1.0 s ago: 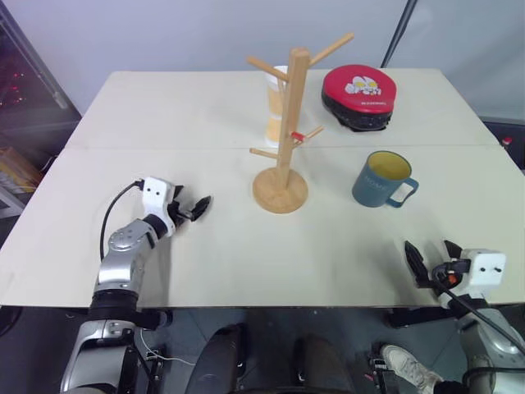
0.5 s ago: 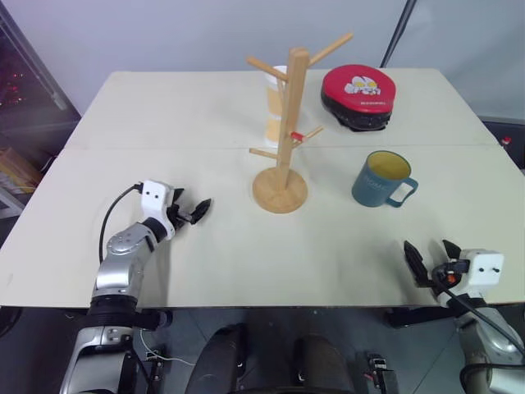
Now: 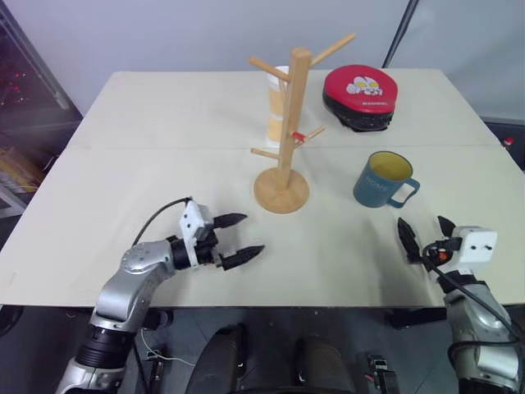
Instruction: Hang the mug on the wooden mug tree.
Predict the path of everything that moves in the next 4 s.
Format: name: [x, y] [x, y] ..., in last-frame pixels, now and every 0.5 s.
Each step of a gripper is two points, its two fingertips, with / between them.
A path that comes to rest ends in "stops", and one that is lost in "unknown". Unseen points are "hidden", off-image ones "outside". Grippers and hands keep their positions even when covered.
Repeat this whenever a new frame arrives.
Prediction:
blue mug with yellow interior: [383, 179] [383, 179] [383, 179] [378, 176] [378, 184] [323, 192] [299, 175] [292, 168] [285, 167]
left gripper: [248, 216]/[265, 246] [275, 213]/[290, 251] [276, 212]/[292, 249] [276, 209]/[294, 246] [274, 213]/[290, 250] [244, 194]/[262, 225] [231, 176]/[253, 206] [235, 162]/[256, 194] [234, 161]/[256, 193]
right gripper: [399, 217]/[438, 216] [393, 202]/[431, 200] [396, 194]/[436, 195] [392, 187]/[425, 190] [399, 184]/[408, 182] [345, 173]/[349, 166] [318, 149]/[322, 142] [308, 143]/[313, 135] [300, 144]/[304, 136]

